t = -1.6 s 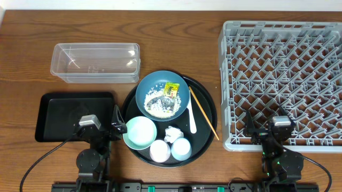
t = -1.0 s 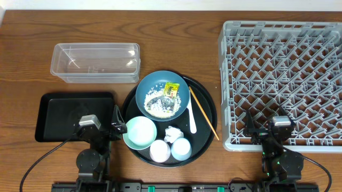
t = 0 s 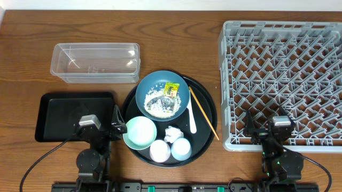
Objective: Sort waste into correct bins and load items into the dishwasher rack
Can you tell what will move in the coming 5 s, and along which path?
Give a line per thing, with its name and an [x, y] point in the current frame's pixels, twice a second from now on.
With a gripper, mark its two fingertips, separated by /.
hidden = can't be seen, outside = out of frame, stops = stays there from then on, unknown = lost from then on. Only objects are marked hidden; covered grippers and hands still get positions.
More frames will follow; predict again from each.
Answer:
left gripper: [83, 105]/[116, 105] [83, 105]/[116, 105] [83, 105]/[116, 105] [83, 105]/[116, 105] [83, 105]/[116, 105] [84, 102]/[118, 102] [99, 89]/[130, 91] [126, 85]/[153, 89] [149, 92]/[171, 96] [160, 97]/[177, 102] [163, 99]/[173, 103]
right gripper: [248, 110]/[281, 107] [248, 110]/[281, 107] [248, 110]/[281, 107] [248, 110]/[281, 107] [248, 110]/[281, 107] [249, 110]/[282, 107] [253, 104]/[286, 103] [253, 94]/[283, 95] [250, 96]/[277, 99] stops

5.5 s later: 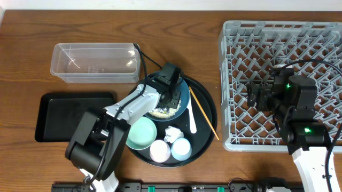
yellow and silver foil wrapper: [166, 99] [162, 94] hidden [110, 60] [117, 62] stops
dark blue plate: [162, 95] [162, 95] [162, 95] [162, 95] [162, 95] [162, 95] [162, 95] [162, 95] [162, 95] [158, 94] [156, 86]
white rice: [162, 103] [162, 103] [162, 103] [162, 103] [162, 103] [162, 103] [162, 103] [162, 103] [161, 103] [157, 101] [155, 94]
left gripper: [165, 100]/[170, 102] [152, 87]/[157, 89] [108, 61]/[113, 62] [102, 58]/[110, 57] [115, 66]/[135, 65] [164, 83]/[183, 90] [178, 95]/[195, 104] [178, 105]/[192, 115] [178, 109]/[189, 118] [179, 109]/[184, 113] [176, 105]/[181, 108]

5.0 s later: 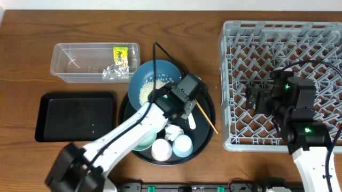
dark blue plate: [156, 86] [134, 92] [109, 99] [90, 103] [86, 97] [82, 95] [80, 93] [78, 85] [80, 82] [83, 92] [85, 74]
white rice: [155, 94] [134, 100] [109, 109] [91, 115] [87, 116] [88, 117] [89, 116] [89, 114] stops
left gripper: [176, 105]/[181, 108] [148, 100]/[153, 103] [115, 95]/[120, 98] [89, 91]/[93, 94] [84, 84]/[88, 86] [77, 85]/[81, 86] [74, 83]/[78, 84] [73, 76]/[77, 77] [76, 72]/[80, 74] [80, 80]/[84, 82] [85, 71]/[88, 72]

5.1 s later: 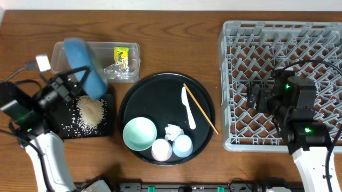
dark blue plate: [85, 68] [140, 68] [150, 72] [150, 76] [147, 77] [159, 79] [167, 86] [171, 93] [171, 92] [171, 93] [170, 97]
left gripper: [85, 68]/[89, 69] [138, 66]/[142, 68] [152, 66]/[156, 68] [156, 68]/[159, 70] [159, 71]/[162, 74] [170, 83]/[173, 85] [179, 92]/[182, 95] [171, 100]/[179, 102] [112, 107]/[133, 106] [96, 116]/[116, 114] [96, 116]/[116, 114]
right gripper: [249, 99]/[275, 101] [249, 99]/[275, 101] [249, 99]/[275, 102] [249, 100]/[275, 102] [249, 100]/[275, 102] [249, 100]/[275, 102] [247, 100]/[274, 102] [240, 101]/[268, 102] [214, 103]/[236, 100] [189, 98]/[204, 94] [191, 97]/[196, 95]

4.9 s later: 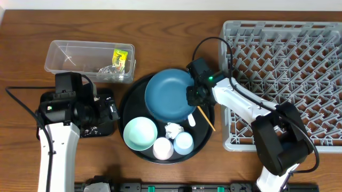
dark blue plate: [171, 95] [203, 65] [237, 33] hidden hidden hidden hidden hidden [324, 62] stops
right gripper: [191, 99]/[197, 97] [223, 69]/[228, 68] [256, 43]/[261, 43] outside outside [335, 58]/[339, 60] [325, 56]/[335, 59] [310, 53]/[328, 57] [291, 52]/[312, 55] [268, 55]/[291, 55] [205, 88]/[223, 103]

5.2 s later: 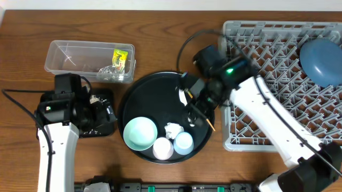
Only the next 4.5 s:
light blue cup: [183, 143] [183, 143] [184, 139] [184, 110] [264, 99] [332, 94] [330, 102] [328, 103] stops
crumpled white napkin: [173, 131] [173, 131] [172, 130] [162, 115] stops
right gripper: [180, 101]/[196, 122] [168, 128]/[188, 147] [174, 131]/[189, 143] [178, 103]/[191, 117] [259, 93]/[269, 107] [328, 87]/[335, 101] [325, 93]/[339, 105] [321, 85]/[340, 97] [251, 81]/[267, 100] [181, 86]/[194, 113]

